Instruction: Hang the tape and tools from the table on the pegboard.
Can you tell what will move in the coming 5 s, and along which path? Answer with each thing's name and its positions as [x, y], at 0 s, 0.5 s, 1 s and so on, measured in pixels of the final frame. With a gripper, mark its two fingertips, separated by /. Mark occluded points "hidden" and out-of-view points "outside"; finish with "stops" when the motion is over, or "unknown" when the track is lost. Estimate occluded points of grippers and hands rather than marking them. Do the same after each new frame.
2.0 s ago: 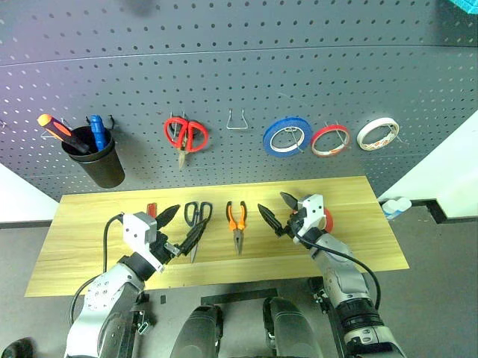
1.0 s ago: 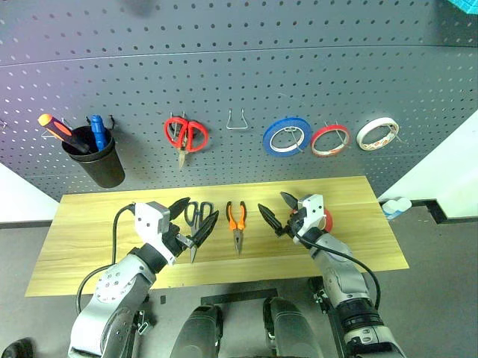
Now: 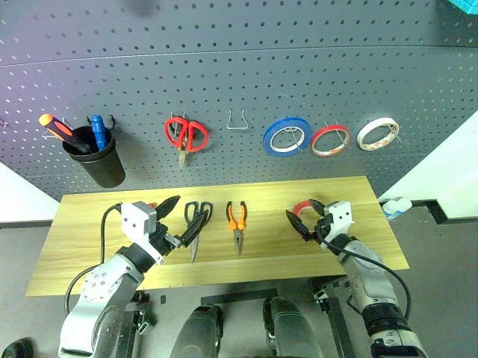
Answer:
left gripper: [180, 196]/[208, 210] [184, 207]/[211, 220] [182, 205]/[209, 219] [186, 200]/[214, 213] [177, 200]/[205, 215] [162, 233]/[185, 248] [149, 247]/[168, 268] [150, 233]/[170, 255] [176, 209]/[197, 233] [180, 205]/[202, 228] [183, 200]/[206, 223]
right gripper: [285, 210]/[308, 198] [287, 208]/[310, 197] [285, 208]/[307, 197] [282, 209]/[304, 198] [282, 209]/[304, 198] [282, 209]/[304, 198] [286, 212]/[308, 200] [285, 221]/[305, 207] [285, 221]/[305, 207] [285, 222]/[305, 207] [286, 232]/[306, 217]

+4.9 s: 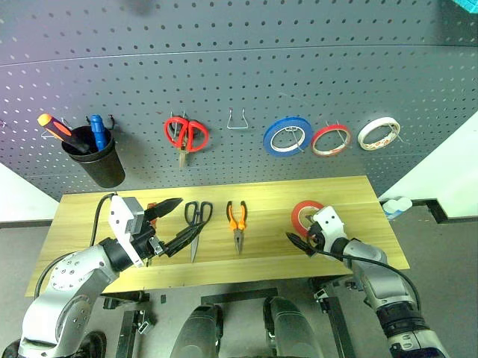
large red tape roll: [311, 220] [312, 219] [312, 217] [314, 218] [316, 220] [324, 222] [342, 208] [360, 193] [370, 177] [361, 162] [349, 152]
left gripper: [183, 199]/[206, 222] [183, 206]/[205, 229] [183, 203]/[206, 226] [180, 211]/[201, 239] [177, 218]/[195, 250] [168, 223]/[185, 254] [166, 217]/[183, 248] [164, 211]/[182, 243] [163, 207]/[181, 238] [164, 204]/[182, 235] [165, 203]/[184, 233]
right gripper: [286, 232]/[305, 216] [288, 234]/[306, 219] [292, 236]/[309, 221] [297, 232]/[306, 224] [301, 231]/[306, 226] [306, 230]/[314, 225] [322, 212]/[331, 209] [337, 194]/[348, 192] [344, 176]/[357, 176] [333, 164]/[348, 163] [323, 157]/[337, 156]

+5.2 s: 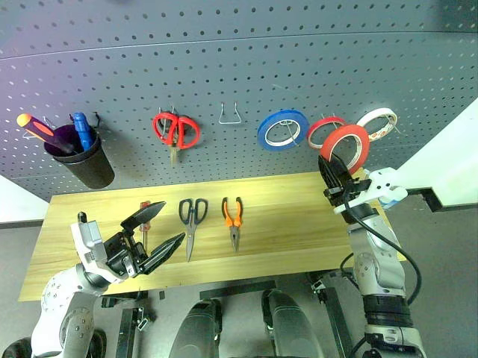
large red tape roll: [344, 150] [339, 145] [335, 141] [333, 139] [341, 139] [339, 138] [341, 137] [344, 136] stops
orange and black pliers: [233, 222] [233, 222] [234, 222] [234, 222] [236, 221] [237, 220] [237, 219] [237, 219] [237, 218] [240, 217] [250, 215]
left gripper: [166, 202]/[185, 233] [166, 203]/[185, 233] [153, 211]/[174, 238] [131, 225]/[156, 246] [124, 227]/[150, 250] [120, 228]/[147, 252] [121, 229]/[148, 252] [123, 229]/[150, 253] [123, 231]/[150, 254] [124, 230]/[151, 254] [126, 227]/[152, 251]
right gripper: [319, 155]/[332, 154] [313, 166]/[337, 161] [285, 191]/[313, 184] [244, 221]/[268, 213] [232, 225]/[252, 215] [230, 221]/[249, 212] [227, 220]/[248, 216] [230, 224]/[246, 220] [232, 226]/[246, 223] [237, 226]/[247, 223] [246, 224]/[257, 220]

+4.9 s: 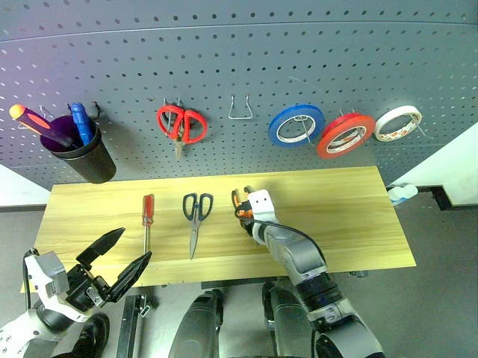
large red tape roll: [346, 137] [344, 137] [345, 136] [345, 136] [343, 136] [342, 136] [340, 135] [338, 135] [335, 137] [328, 141] [322, 146]
orange and black pliers: [246, 214] [265, 218] [270, 218] [270, 216] [269, 215] [268, 213] [269, 205] [271, 197] [270, 175] [260, 142] [246, 113]
blue-handled scissors: [196, 220] [195, 220] [195, 220] [195, 220] [195, 220] [195, 220] [194, 220] [194, 220] [193, 222] [192, 226] [191, 229]
left gripper: [125, 227]/[152, 251] [130, 226]/[155, 249] [131, 224]/[156, 248] [132, 223]/[157, 247] [133, 222]/[158, 246] [133, 221]/[159, 244] [136, 212]/[160, 235] [139, 203]/[162, 227] [140, 197]/[164, 220] [141, 190]/[166, 213] [141, 188]/[167, 210]
right gripper: [243, 223]/[253, 220] [257, 227]/[271, 221] [260, 228]/[276, 221] [262, 224]/[277, 219] [260, 221]/[278, 218] [263, 219]/[275, 215] [263, 211]/[277, 207] [263, 204]/[279, 199] [261, 184]/[279, 178] [249, 153]/[268, 146] [234, 126]/[255, 119]

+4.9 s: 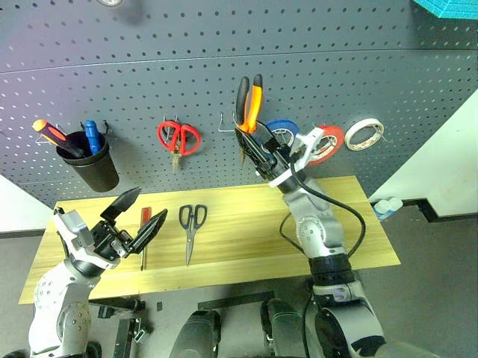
large red tape roll: [321, 145] [325, 146] [326, 147] [328, 147] [328, 146] [327, 146] [328, 146] [329, 145] [332, 142] [336, 138] [340, 135]
orange and black pliers: [247, 115] [240, 99] [242, 83] [245, 73] [237, 93] [237, 115] [239, 119] [237, 118] [240, 113] [241, 109] [242, 104]
blue-handled scissors: [191, 229] [193, 228] [194, 228] [194, 227] [194, 227] [194, 227] [195, 227] [195, 227] [195, 225] [195, 222] [195, 220]
left gripper: [141, 187]/[167, 209] [141, 194]/[167, 216] [140, 197]/[167, 219] [139, 201]/[167, 222] [138, 204]/[166, 225] [138, 204]/[166, 226] [139, 204]/[167, 225] [145, 206]/[173, 219] [152, 214]/[181, 221] [163, 222]/[193, 228] [173, 228]/[204, 233]
right gripper: [235, 128]/[256, 121] [228, 111]/[249, 105] [229, 93]/[252, 90] [230, 81]/[253, 79] [224, 103]/[247, 97] [216, 112]/[252, 103] [238, 106]/[272, 95] [262, 146]/[288, 128] [269, 176]/[291, 153] [268, 180]/[289, 157] [266, 183]/[288, 161]

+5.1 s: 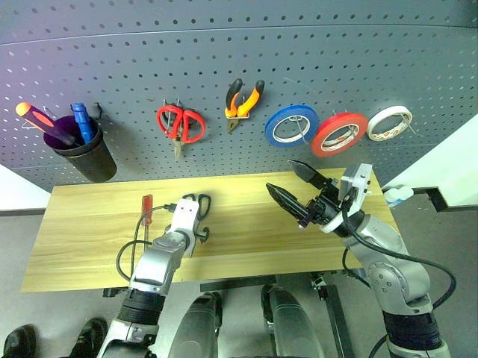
large red tape roll: [340, 135] [338, 134] [334, 133] [333, 133] [334, 133] [334, 133] [335, 134] [334, 134] [331, 135] [326, 135] [321, 136]
orange and black pliers: [242, 104] [238, 105] [234, 105] [234, 105] [235, 105] [235, 105] [237, 105] [235, 105] [234, 107] [230, 109] [226, 111]
blue-handled scissors: [195, 220] [193, 221] [191, 222] [190, 222] [190, 222] [190, 214] [184, 208] [171, 193] [165, 182] [164, 178] [163, 173]
left gripper: [173, 227]/[205, 232] [179, 226]/[200, 230] [185, 228]/[192, 230] [184, 228]/[191, 230] [183, 228]/[191, 230] [183, 220]/[191, 223] [176, 213]/[186, 216] [163, 197]/[176, 201] [156, 186]/[170, 191] [155, 181]/[169, 186] [154, 177]/[168, 182]
right gripper: [266, 183]/[288, 160] [268, 182]/[289, 159] [268, 183]/[290, 158] [269, 199]/[287, 170] [272, 234]/[282, 197] [274, 240]/[283, 201] [278, 226]/[290, 191] [288, 214]/[302, 183] [288, 212]/[301, 180] [284, 216]/[295, 181] [279, 220]/[289, 183]

